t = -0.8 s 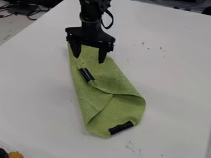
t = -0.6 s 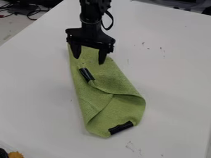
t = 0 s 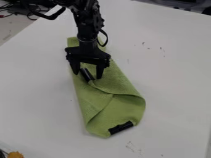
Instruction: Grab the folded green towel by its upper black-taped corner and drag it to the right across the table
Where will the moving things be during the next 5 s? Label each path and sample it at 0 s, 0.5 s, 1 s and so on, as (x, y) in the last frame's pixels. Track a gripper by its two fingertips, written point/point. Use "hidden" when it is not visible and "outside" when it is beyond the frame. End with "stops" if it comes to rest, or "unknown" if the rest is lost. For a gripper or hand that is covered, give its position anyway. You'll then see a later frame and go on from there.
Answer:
green towel with black tape: (104, 90) (104, 90) (104, 90) (104, 90) (104, 90) (104, 90) (104, 90) (103, 90) (101, 89) (118, 79) (139, 72)
black robot gripper: (76, 74)/(99, 79) (78, 75)/(94, 79) (84, 74)/(91, 75) (87, 72)/(90, 73) (82, 70)/(95, 73) (76, 69)/(99, 74) (77, 74)/(98, 78) (81, 78)/(92, 81) (85, 78)/(89, 79) (114, 57)/(117, 57) (146, 56)/(149, 57)

